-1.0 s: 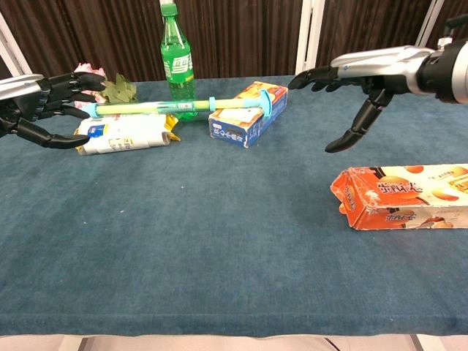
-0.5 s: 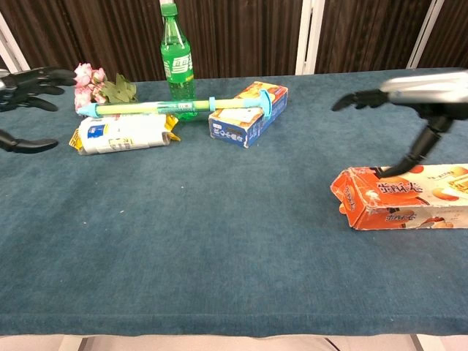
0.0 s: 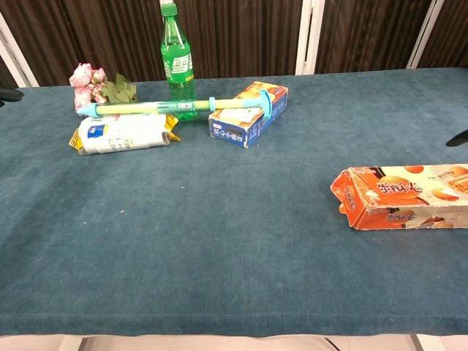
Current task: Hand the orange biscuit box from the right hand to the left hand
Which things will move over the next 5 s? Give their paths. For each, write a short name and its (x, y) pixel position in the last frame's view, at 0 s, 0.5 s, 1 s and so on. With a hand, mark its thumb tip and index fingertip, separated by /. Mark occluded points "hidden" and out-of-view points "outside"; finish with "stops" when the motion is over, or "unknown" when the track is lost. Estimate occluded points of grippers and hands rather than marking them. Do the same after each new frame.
orange biscuit box: (418, 196) (418, 196) (367, 168) (259, 114) (169, 113) (149, 112) (144, 105) (125, 105) (117, 115) (65, 175) (42, 203)
left robot hand: (0, 161)/(23, 95) (0, 168)/(25, 102) (13, 171)/(43, 99) (47, 167)/(83, 84) (77, 154)/(108, 73) (78, 153)/(110, 72) (78, 148)/(107, 68) (87, 134)/(105, 61) (72, 146)/(80, 88) (21, 205)/(39, 148) (0, 234)/(32, 170)
right robot hand: (467, 212)/(446, 145) (467, 223)/(429, 165) (420, 187)/(388, 136) (303, 130)/(278, 77) (213, 125)/(194, 70) (192, 124)/(173, 69) (185, 116)/(168, 62) (166, 120)/(151, 60) (190, 112)/(170, 45) (305, 104)/(265, 22) (402, 106)/(354, 20)

